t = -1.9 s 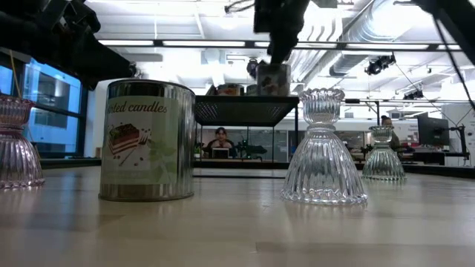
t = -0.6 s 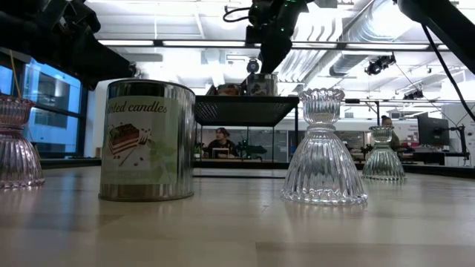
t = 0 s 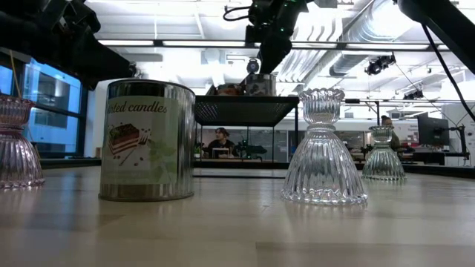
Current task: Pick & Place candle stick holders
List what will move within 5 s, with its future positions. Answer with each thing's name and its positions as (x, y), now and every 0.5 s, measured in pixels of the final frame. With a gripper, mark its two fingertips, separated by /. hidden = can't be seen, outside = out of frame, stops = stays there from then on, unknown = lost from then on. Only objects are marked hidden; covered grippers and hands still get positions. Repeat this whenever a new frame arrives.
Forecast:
robot's left gripper: (132, 71)/(129, 63) (132, 71)/(129, 63) (132, 71)/(129, 63) (132, 71)/(129, 63) (132, 71)/(129, 63) (138, 73)/(136, 64) (151, 75)/(150, 67) (152, 81)/(153, 67) (140, 90)/(147, 75) (146, 93)/(156, 82) (145, 112)/(157, 102)
robot's right gripper: (259, 82)/(259, 82) (260, 80)/(259, 81) (268, 52)/(268, 54) (280, 39)/(279, 43) (287, 48)/(286, 52) (296, 49)/(295, 51) (309, 63)/(308, 65) (317, 64)/(313, 65) (320, 76)/(317, 75) (321, 75)/(317, 74) (323, 74)/(318, 73)

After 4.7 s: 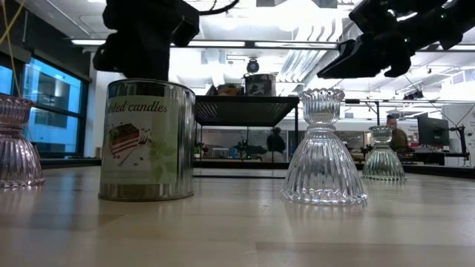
candle tin with green cake label: (148, 140) (149, 140) (151, 140) (157, 140) (171, 126) (188, 89) (200, 68) (206, 69) (213, 70) (217, 75) (218, 83)
robot's left gripper: (152, 95)/(162, 83) (140, 114)/(152, 105) (139, 111)/(145, 106) (142, 108)/(142, 107) (153, 107)/(153, 107) (173, 73)/(173, 73) (179, 26)/(180, 26) (204, 22)/(204, 22) (206, 46)/(206, 46) (201, 60)/(201, 60) (205, 75)/(205, 75)

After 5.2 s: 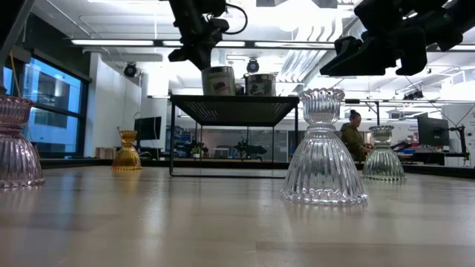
candle tin with green cake label: (219, 85) (228, 85) stops
robot's left gripper: (207, 75)/(207, 75) (215, 81)/(215, 81) (215, 77)/(215, 77) (216, 77)/(216, 77) (216, 78)/(216, 78) (218, 80)/(218, 80) (215, 81)/(220, 79) (194, 61)/(199, 59) (188, 57)/(193, 56) (158, 74)/(165, 73) (136, 99)/(144, 100)

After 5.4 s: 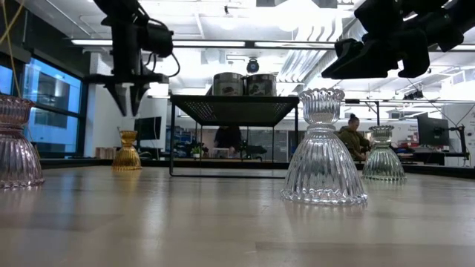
robot's left gripper: (125, 113)/(134, 113) (121, 118)/(137, 119) (115, 125)/(132, 126) (112, 125)/(129, 127) (113, 131)/(130, 133) (118, 132)/(130, 132) (121, 132)/(133, 132) (118, 139)/(130, 139) (124, 139)/(130, 139) (128, 139)/(131, 139) (127, 132)/(129, 132)

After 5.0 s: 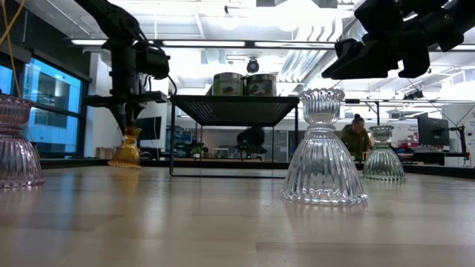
amber glass candlestick holder: (127, 148) (129, 131) (132, 110) (135, 84) (155, 72) (180, 71) (195, 73) (201, 70) (206, 69) (208, 78) (209, 81)
robot's left gripper: (127, 132)/(129, 132) (127, 115)/(128, 115) (126, 96)/(128, 95) (128, 70)/(129, 69) (146, 61)/(148, 60) (172, 61)/(173, 61) (185, 65)/(186, 64) (198, 60)/(199, 59) (198, 60)/(199, 59) (200, 70)/(201, 69) (201, 71)/(203, 70)

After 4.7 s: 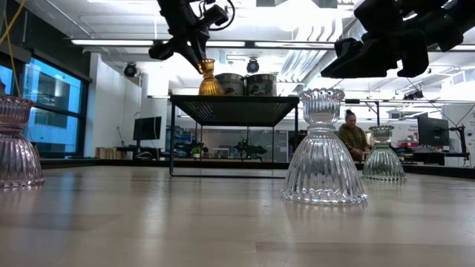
robot's left gripper: (201, 71)/(203, 70) (200, 72)/(203, 70) (204, 71)/(207, 69) (205, 71)/(208, 69) (207, 75)/(210, 73) (204, 77)/(212, 72) (205, 70)/(214, 65) (208, 56)/(217, 51) (192, 39)/(201, 36) (177, 28)/(184, 28) (203, 50)/(208, 44)
robot's right gripper: (329, 75)/(322, 74) (329, 75)/(322, 74) (330, 75)/(322, 74) (330, 75)/(322, 74) (330, 75)/(322, 75) (330, 75)/(322, 74) (330, 75)/(322, 74) (330, 76)/(323, 75) (328, 79)/(321, 78) (325, 81)/(321, 80) (325, 85)/(323, 83)

